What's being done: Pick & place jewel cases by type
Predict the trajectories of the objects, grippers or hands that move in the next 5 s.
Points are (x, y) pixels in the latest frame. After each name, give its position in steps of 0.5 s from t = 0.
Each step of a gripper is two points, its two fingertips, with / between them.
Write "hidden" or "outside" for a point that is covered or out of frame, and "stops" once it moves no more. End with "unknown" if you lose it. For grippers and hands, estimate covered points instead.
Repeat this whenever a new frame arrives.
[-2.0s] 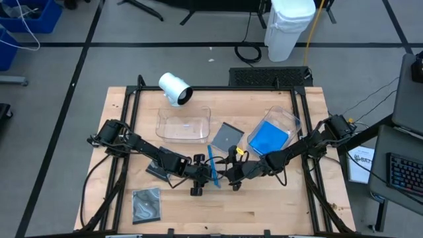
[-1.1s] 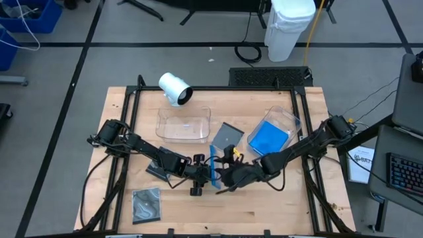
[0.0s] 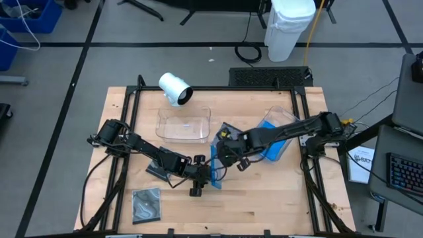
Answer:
blue jewel case: (216, 167) (216, 167) (217, 169) (225, 175) (231, 179) (231, 179) (231, 179) (231, 179) (229, 179) (223, 178) (219, 175)
robot's left gripper: (208, 176)/(207, 183) (208, 175)/(208, 183) (208, 175)/(208, 183) (208, 175)/(208, 183) (205, 177)/(204, 185) (202, 177)/(203, 184) (205, 177)/(203, 184) (205, 178)/(206, 186) (207, 185)/(208, 193) (209, 178)/(210, 185) (207, 173)/(208, 180)
robot's right gripper: (226, 153)/(222, 147) (220, 151)/(215, 146) (214, 160)/(210, 156) (215, 163)/(210, 159) (221, 178)/(219, 170) (239, 179)/(241, 172) (246, 174)/(247, 168) (247, 171)/(246, 164) (248, 174)/(246, 168) (237, 179)/(235, 172) (233, 178)/(231, 171)

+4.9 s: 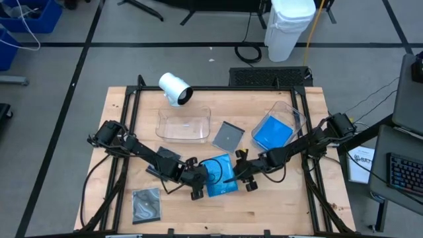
blue jewel case: (219, 175) (220, 174) (221, 174) (220, 173) (220, 173) (219, 173) (219, 174) (218, 176) (221, 180) (232, 168) (239, 163)
robot's right gripper: (233, 178)/(231, 171) (231, 179)/(229, 172) (226, 182)/(224, 174) (225, 180)/(223, 173) (224, 182)/(221, 174) (224, 168)/(222, 161) (225, 168)/(223, 160) (224, 171)/(221, 165) (226, 178)/(226, 178) (242, 166)/(242, 166) (255, 157)/(255, 156)

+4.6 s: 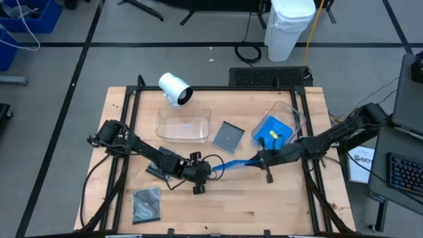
blue jewel case: (234, 166) (241, 162) (247, 158) (257, 167) (242, 133) (249, 134) (254, 134) (261, 143) (266, 158) stops
robot's left gripper: (208, 169)/(209, 177) (210, 170)/(211, 177) (216, 171)/(217, 179) (218, 168)/(219, 176) (212, 152)/(213, 161) (206, 149)/(208, 157) (201, 145)/(203, 153) (185, 140)/(188, 147) stops
robot's right gripper: (245, 164)/(245, 163) (257, 154)/(257, 153) (257, 150)/(257, 150) (263, 164)/(263, 163) (253, 136)/(253, 135) (260, 136)/(260, 135) (266, 136)/(266, 136) (267, 144)/(267, 144) (273, 158)/(272, 157) stops

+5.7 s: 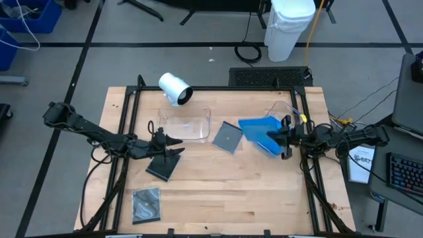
blue jewel case: (258, 130) (257, 120) (264, 142) (271, 163) (268, 158) (252, 119) (255, 119) (270, 126) (282, 123) (285, 124) (280, 124)
robot's right gripper: (266, 134)/(266, 133) (264, 125)/(264, 125) (278, 126)/(278, 125) (280, 156)/(279, 155) (266, 156)/(266, 156) (261, 115)/(261, 115) (263, 125)/(263, 124) (280, 131)/(280, 131) (292, 127)/(292, 126) (291, 130)/(291, 130) (288, 119)/(288, 119)

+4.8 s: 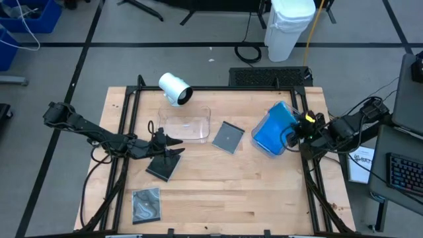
blue jewel case: (284, 120) (273, 131) (260, 140) (255, 141) (252, 143) (252, 139) (254, 138) (253, 140) stops
blue jewel case: (273, 134) (271, 136) (258, 143) (255, 144) stops
clear plastic bin: (279, 129) (277, 130) (261, 136) (257, 138) stops
robot's right gripper: (291, 123)/(291, 123) (277, 134)/(277, 134) (267, 147)/(268, 147) (263, 144)/(264, 143) (257, 153)/(259, 151) (254, 145)/(260, 138) (252, 140)/(257, 131) (249, 150)/(250, 147) (246, 150)/(246, 148) (245, 140)/(245, 140) (226, 143)/(226, 143)

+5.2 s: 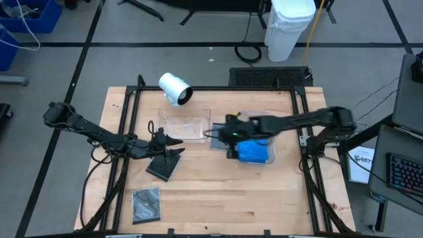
gray jewel case: (223, 137) (223, 137) (223, 144) (223, 151) (224, 161) (227, 180) (229, 188) stops
robot's left gripper: (184, 141)/(186, 148) (184, 141)/(186, 148) (184, 141)/(186, 148) (184, 141)/(186, 148) (184, 141)/(186, 149) (184, 141)/(186, 149) (184, 141)/(186, 149) (184, 141)/(186, 148) (184, 138)/(186, 145) (190, 163)/(190, 170) (202, 180)/(202, 181)
robot's right gripper: (219, 139)/(219, 139) (217, 138)/(217, 138) (220, 156)/(220, 156) (222, 181)/(222, 181) (217, 157)/(217, 157) (224, 182)/(224, 182) (225, 199)/(225, 199) (237, 193)/(237, 193) (249, 185)/(249, 185) (250, 185)/(250, 185) (246, 189)/(246, 189)

